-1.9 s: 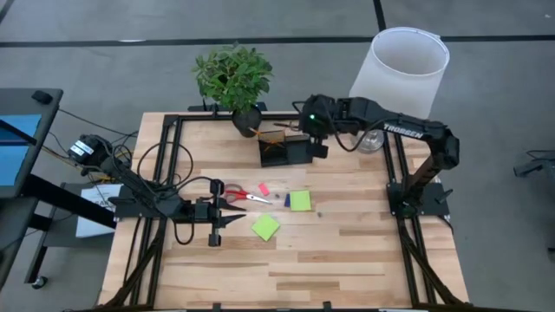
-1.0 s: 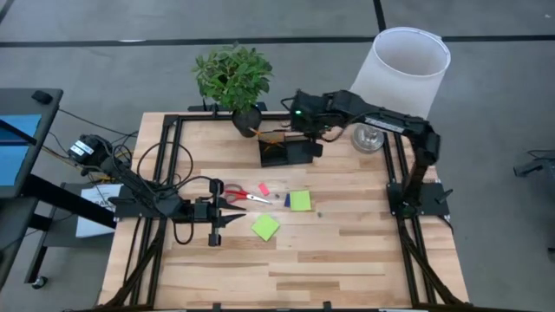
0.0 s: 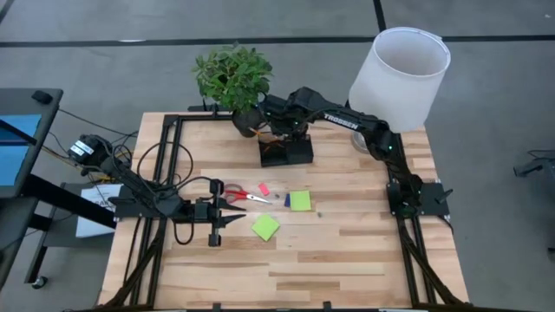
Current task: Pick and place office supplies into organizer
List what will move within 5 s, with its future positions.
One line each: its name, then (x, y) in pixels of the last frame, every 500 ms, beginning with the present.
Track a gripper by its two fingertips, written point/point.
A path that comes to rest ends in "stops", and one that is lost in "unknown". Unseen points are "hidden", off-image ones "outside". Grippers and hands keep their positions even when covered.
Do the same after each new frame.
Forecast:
orange pencil: (270, 133) (272, 135) (276, 137) stops
robot's left gripper: (246, 211)/(246, 214) (246, 211)/(246, 214) (246, 211)/(246, 215) (247, 211)/(246, 215) (247, 212)/(247, 215) (247, 212)/(247, 216) (246, 202)/(247, 205) (240, 186)/(242, 189) (226, 193)/(227, 195) (221, 197)/(222, 200) (229, 191)/(230, 197)
robot's right gripper: (297, 136)/(297, 136) (290, 140)/(290, 137) (294, 128)/(294, 124) (292, 121)/(293, 117) (289, 144)/(290, 139) (295, 167)/(295, 163) (306, 181)/(307, 177) (317, 189)/(317, 185) (319, 196)/(320, 192) stops

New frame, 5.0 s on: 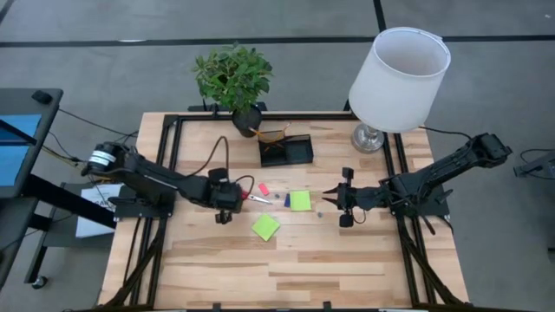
red-handled scissors: (245, 196) (245, 196) (245, 196) (245, 196) (245, 196) (245, 196) (245, 196) (246, 196) (247, 193) (248, 190) (251, 182)
robot's left gripper: (229, 191)/(230, 197) (227, 187)/(228, 193) (228, 188)/(228, 195) (229, 186)/(229, 192) (228, 177)/(229, 183) (231, 181)/(232, 187) (231, 180)/(232, 186) (230, 181)/(230, 187) (232, 183)/(232, 184) (230, 181)/(230, 182) (229, 168)/(229, 168)

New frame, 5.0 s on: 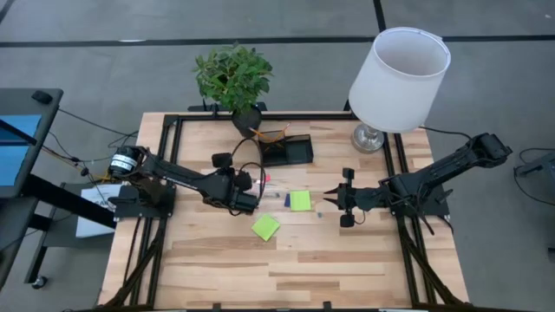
red-handled scissors: (251, 182) (252, 164) (252, 144) (260, 137) (254, 132) stops
robot's left gripper: (229, 168)/(229, 168) (234, 147)/(234, 147) (232, 126)/(232, 126) (242, 119)/(242, 119) (250, 118)/(250, 118) (250, 118)/(250, 118) (250, 117)/(249, 118) (251, 117)/(250, 119) (251, 117)/(250, 119) (252, 116)/(250, 122) (256, 121)/(253, 128)

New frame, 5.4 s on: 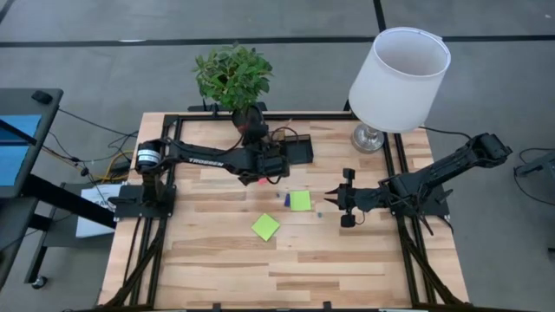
robot's left gripper: (252, 116)/(250, 123) (260, 127)/(256, 135) (262, 128)/(259, 137) (262, 129)/(258, 136) (260, 142)/(264, 152) (253, 173)/(257, 187) (241, 183)/(244, 196) (233, 182)/(236, 193) stops
robot's right gripper: (325, 198)/(325, 194) (325, 198)/(325, 194) (325, 198)/(325, 194) (326, 198)/(326, 194) (326, 198)/(326, 194) (323, 198)/(323, 194) (317, 195)/(318, 192) (305, 202)/(306, 199) (297, 207)/(298, 204) (292, 213)/(292, 209) (273, 231)/(274, 225)

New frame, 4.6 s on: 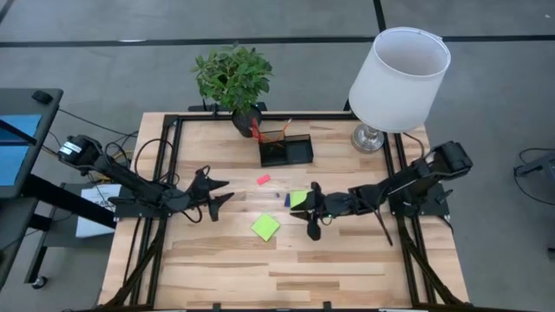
robot's left gripper: (230, 183)/(234, 193) (232, 187)/(235, 197) (232, 189)/(235, 200) (232, 193)/(234, 204) (232, 193)/(234, 205) (233, 196)/(234, 208) stops
robot's right gripper: (290, 214)/(291, 210) (269, 237)/(270, 229) (262, 237)/(268, 223) (259, 233)/(266, 220) (260, 233)/(267, 220) (263, 231)/(270, 219) (260, 240)/(266, 226) (264, 235)/(270, 221) (248, 230)/(255, 217) (260, 241)/(265, 227) (269, 243)/(269, 227)

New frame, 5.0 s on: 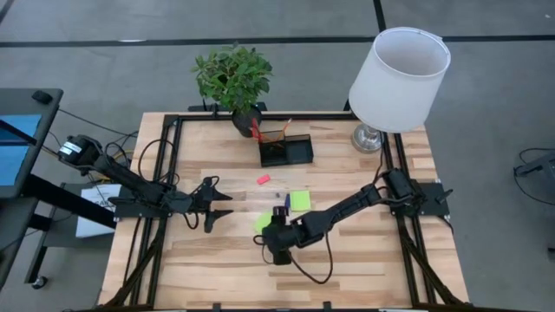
green sticky note pad: (265, 225) (265, 224) (264, 225) (264, 226) (267, 224) (279, 204) (291, 176) (299, 165) (300, 157) (297, 148) (297, 144)
robot's right gripper: (269, 243)/(269, 227) (272, 238)/(271, 222) (268, 238)/(268, 223) (266, 231)/(266, 230) (265, 227)/(265, 227) (276, 207)/(276, 207) (290, 178)/(290, 178) (306, 165)/(306, 165) (303, 158)/(303, 158) (297, 146)/(297, 146) (299, 144)/(299, 144)

